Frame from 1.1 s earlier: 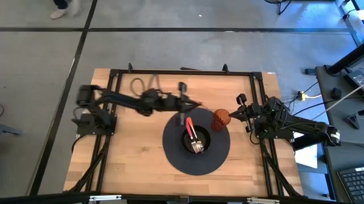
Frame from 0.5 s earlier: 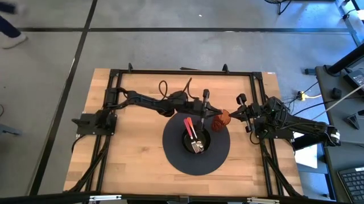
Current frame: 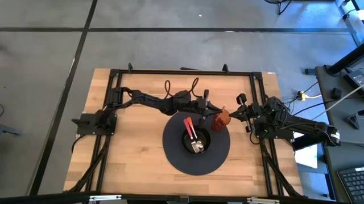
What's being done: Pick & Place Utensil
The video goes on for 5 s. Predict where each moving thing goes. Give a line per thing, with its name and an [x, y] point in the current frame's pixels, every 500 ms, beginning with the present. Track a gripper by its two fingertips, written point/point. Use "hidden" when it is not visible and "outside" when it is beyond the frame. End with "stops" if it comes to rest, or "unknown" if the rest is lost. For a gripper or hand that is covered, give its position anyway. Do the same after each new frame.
robot's left gripper: [223, 111]/[223, 112] [222, 111]/[222, 115] [215, 107]/[212, 116] [153, 98]/[153, 101] [134, 92]/[135, 92] [142, 103]/[142, 103] [143, 103]/[143, 103] [144, 109]/[144, 109] stops

